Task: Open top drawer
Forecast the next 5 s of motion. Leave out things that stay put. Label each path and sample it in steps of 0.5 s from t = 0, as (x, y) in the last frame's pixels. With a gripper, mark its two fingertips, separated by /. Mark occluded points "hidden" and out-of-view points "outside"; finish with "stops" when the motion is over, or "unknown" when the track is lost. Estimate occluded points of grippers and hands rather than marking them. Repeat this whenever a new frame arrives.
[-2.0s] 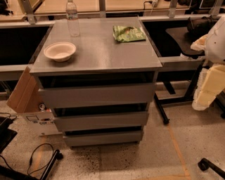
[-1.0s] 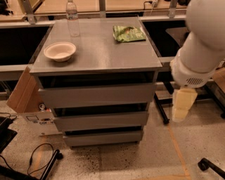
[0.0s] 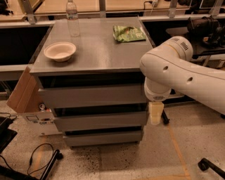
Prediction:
grey top drawer: (98, 91) (98, 91) (98, 91) (98, 91) (98, 91) (98, 91) (98, 91) (98, 97) stops
robot gripper: (155, 123)/(154, 120) (147, 121)/(146, 118) (142, 119)/(142, 116) (140, 116)/(139, 114) (139, 113)/(139, 110) (138, 109)/(138, 106) (136, 105)/(136, 102) (139, 104)/(139, 101) (138, 107)/(138, 104) (138, 110)/(138, 108) (139, 116)/(139, 113)

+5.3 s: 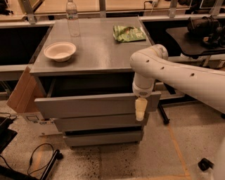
robot gripper: (140, 120)/(139, 117) (141, 130)/(141, 126) (141, 129)/(140, 126) (140, 129)/(139, 125) (138, 128)/(137, 125) (135, 127)/(135, 124) (134, 117)/(134, 115) (136, 106)/(136, 104) (138, 104)/(138, 101) (137, 106)/(137, 103) (137, 101)/(137, 98)

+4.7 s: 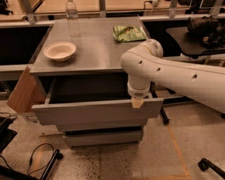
grey top drawer: (98, 101) (98, 101) (98, 101) (98, 101) (98, 102) (99, 103) (99, 105) (99, 109) stops
robot gripper: (136, 107)/(136, 104) (137, 98)/(137, 96) (140, 90)/(140, 88) (141, 94)/(141, 92) (142, 98)/(142, 95) (143, 101)/(143, 98) (144, 104)/(144, 101) (152, 114)/(152, 111) (153, 120)/(153, 117) (149, 117)/(149, 115) (142, 114)/(142, 114)

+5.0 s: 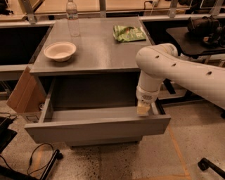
grey top drawer: (99, 111) (99, 112) (99, 113) (99, 119) (99, 124) (99, 129) (99, 133) stops
robot gripper: (142, 114)/(142, 114) (138, 116)/(138, 117) (139, 118)/(139, 119) (139, 127)/(139, 126) (137, 133)/(137, 131) (134, 144)/(135, 142) (131, 155)/(133, 152) (130, 155)/(132, 152) (134, 139)/(135, 136) (152, 110)/(153, 107) (160, 97)/(161, 94)

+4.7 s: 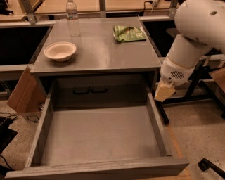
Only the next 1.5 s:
robot gripper: (159, 100)/(159, 97) (161, 96)/(162, 92) (164, 91)/(165, 88) (166, 88)/(167, 85)

